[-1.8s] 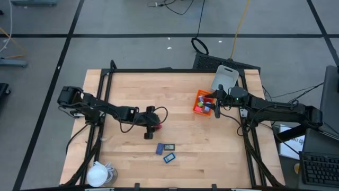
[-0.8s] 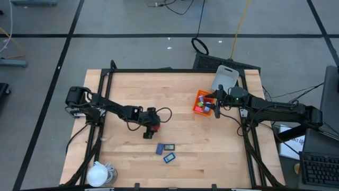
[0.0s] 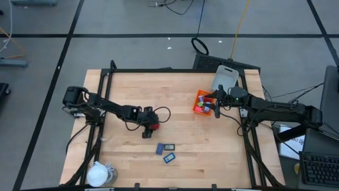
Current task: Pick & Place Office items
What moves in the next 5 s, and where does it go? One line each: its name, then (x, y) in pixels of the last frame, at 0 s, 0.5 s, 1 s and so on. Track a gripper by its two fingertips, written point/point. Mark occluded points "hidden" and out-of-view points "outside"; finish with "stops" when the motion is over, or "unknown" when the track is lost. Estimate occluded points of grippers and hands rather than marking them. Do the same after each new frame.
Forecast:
red block-shaped item: (155, 125) (155, 125) (162, 123) (173, 117) (176, 114) (176, 114) (176, 113) (176, 113) (176, 113) (180, 111) (189, 107)
robot's left gripper: (153, 121)/(153, 130) (153, 122)/(153, 129) (160, 120)/(161, 127) (175, 113)/(175, 121) (178, 110)/(178, 119) (178, 111)/(178, 119) (178, 110)/(178, 118) (178, 109)/(178, 118) (178, 109)/(178, 118) (177, 109)/(178, 118) (172, 106)/(173, 120)
robot's right gripper: (203, 103)/(204, 97) (203, 103)/(204, 97) (202, 103)/(203, 96) (195, 108)/(196, 101) (187, 116)/(186, 104) (179, 118)/(178, 106) (179, 119)/(178, 109) (178, 118)/(177, 108) (178, 117)/(178, 109) (179, 116)/(178, 108) (188, 109)/(188, 102)

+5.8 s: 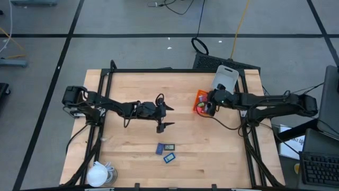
red block-shaped item: (204, 99) (207, 98) (208, 99) (207, 100) (208, 100) (208, 100) (208, 100) (209, 100) (209, 102) (209, 106) (209, 107)
robot's right gripper: (203, 101)/(206, 95) (210, 101)/(213, 95) (209, 102)/(212, 96) (204, 104)/(207, 98) (208, 99)/(212, 93) (211, 97)/(215, 92) (207, 103)/(210, 97) (204, 106)/(206, 100) (206, 107)/(208, 101) (206, 111)/(208, 105) (207, 112)/(208, 106)

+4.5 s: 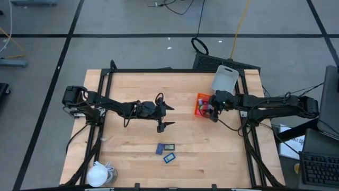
orange basket: (204, 106) (204, 107) (208, 107) (210, 107) (210, 107) (210, 107) (210, 105) (210, 102) stops
robot's left gripper: (174, 109)/(175, 122) (174, 109)/(175, 122) (174, 109)/(175, 122) (174, 109)/(175, 122) (174, 109)/(175, 122) (174, 109)/(175, 122) (174, 108)/(175, 121) (174, 108)/(175, 121) (174, 108)/(176, 121) (174, 109)/(177, 121) (166, 124)/(167, 136)
robot's right gripper: (206, 111)/(208, 105) (207, 112)/(208, 106) (210, 112)/(212, 105) (209, 111)/(211, 105) (206, 110)/(208, 102) (204, 116)/(205, 109) (205, 129)/(205, 122) (201, 119)/(202, 113) (191, 116)/(192, 109) (205, 113)/(205, 104) (209, 113)/(208, 105)

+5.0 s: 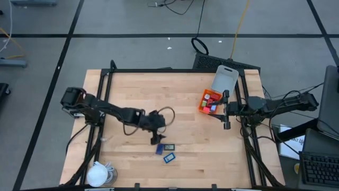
small dark blue box: (160, 149) (160, 149) (160, 147) (160, 142) hidden hidden hidden hidden (156, 128) (161, 127) (166, 127)
robot's left gripper: (166, 124)/(167, 136) (154, 133)/(157, 145) (158, 131)/(159, 144) (149, 120)/(153, 131) (144, 119)/(152, 128) (148, 121)/(145, 133) (151, 122)/(147, 133) (152, 121)/(147, 132) (152, 123)/(150, 129) (155, 122)/(155, 127) (171, 125)/(170, 130)
robot's right gripper: (209, 113)/(208, 105) (208, 113)/(208, 104) (208, 114)/(208, 105) (208, 114)/(207, 105) (208, 114)/(207, 105) (207, 114)/(207, 106) (206, 115)/(206, 106) (206, 115)/(206, 106) (206, 115)/(206, 106) (203, 117)/(202, 108) (192, 122)/(191, 114)

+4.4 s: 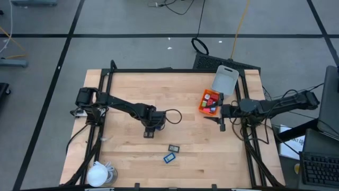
small dark blue box: (159, 127) (165, 127) (171, 126) (173, 127) (173, 127) (174, 126) (182, 119) (194, 107) (208, 94) (222, 82) (220, 86)
robot's left gripper: (154, 122)/(154, 127) (169, 125)/(168, 130) (171, 124)/(171, 130) (172, 124)/(171, 130) (172, 125)/(172, 130) (171, 121)/(170, 129) (165, 114)/(162, 125) (149, 106)/(148, 115) (137, 101)/(137, 111) stops
robot's right gripper: (204, 116)/(204, 108) (195, 121)/(194, 113) (183, 126)/(183, 116) (176, 130)/(175, 122) (175, 129)/(174, 124) (176, 126)/(176, 124) (183, 120)/(183, 118) (195, 104)/(196, 102) (211, 82)/(213, 81) (222, 82)/(224, 81) (220, 86)/(222, 85)

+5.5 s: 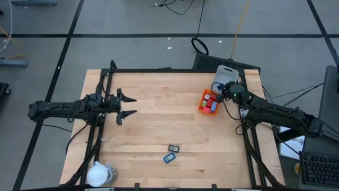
small black labelled box: (174, 149) (174, 149) (174, 149) (174, 149) (174, 149) (174, 149) (174, 149) (174, 149) (176, 147) (179, 144) (187, 137)
robot's right gripper: (221, 87)/(223, 86) (221, 87)/(224, 85) (217, 85)/(221, 83) (202, 107)/(202, 102) (197, 138)/(194, 130) (178, 155)/(176, 144) (176, 154)/(176, 145) (176, 151)/(176, 145) (176, 151)/(176, 145) (179, 147)/(180, 141) (188, 140)/(188, 134)

